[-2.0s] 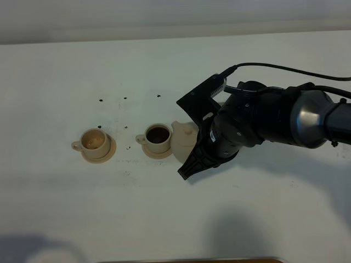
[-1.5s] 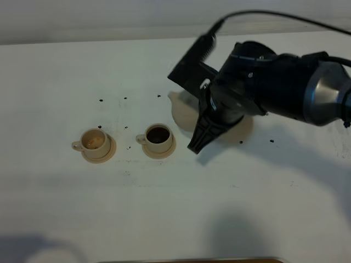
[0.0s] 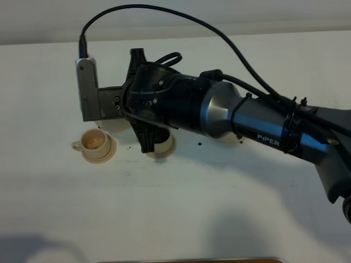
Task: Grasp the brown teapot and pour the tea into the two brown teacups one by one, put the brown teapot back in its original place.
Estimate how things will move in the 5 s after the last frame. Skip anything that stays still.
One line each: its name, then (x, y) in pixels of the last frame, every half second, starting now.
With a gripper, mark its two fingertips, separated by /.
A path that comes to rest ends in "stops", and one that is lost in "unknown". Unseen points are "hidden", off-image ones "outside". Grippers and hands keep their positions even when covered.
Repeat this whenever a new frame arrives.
brown teapot: (115, 111) (118, 117) (115, 114) (113, 112) (112, 111) (112, 110) (112, 109) (110, 107) stops
black robot gripper: (140, 111)/(139, 105) (141, 114)/(139, 107) (138, 109)/(135, 103) (135, 104)/(131, 99) (133, 100)/(128, 96) (132, 99)/(128, 94) (132, 97)/(127, 92) (129, 93)/(124, 88) (128, 90)/(123, 86) stops

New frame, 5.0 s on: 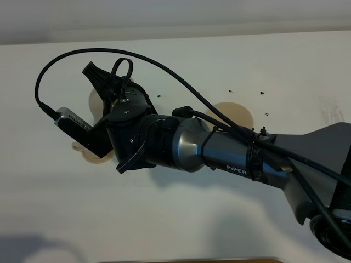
brown teapot: (109, 105) (109, 104) (108, 103) (108, 103) (105, 104) (103, 104) (102, 104) (102, 104) (103, 109) (117, 109) (117, 99)
black robot gripper: (128, 89)/(123, 85) (128, 88)/(122, 84) (127, 87)/(121, 84) (126, 87)/(121, 83) (123, 87)/(118, 83) (121, 86)/(116, 83) (120, 86)/(115, 83) (120, 86)/(115, 83) (125, 99)/(121, 94) (142, 110)/(141, 103) (140, 107)/(143, 101)

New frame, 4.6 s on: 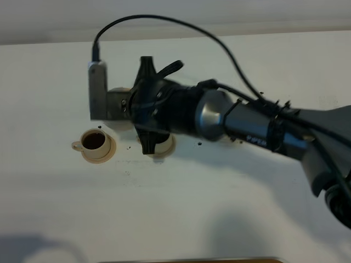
brown teapot: (121, 109) (117, 97) (122, 108) (133, 111) (172, 98) (212, 85) (231, 103) (229, 110) (230, 113) (231, 115) (231, 116)
black robot gripper: (146, 112)/(145, 105) (139, 107)/(142, 101) (143, 119)/(146, 113) (152, 122)/(156, 117) (189, 111)/(194, 106) (226, 100)/(232, 95) (244, 120)/(249, 116) (241, 128)/(246, 123) (241, 130)/(247, 126) (241, 122)/(254, 115) outside

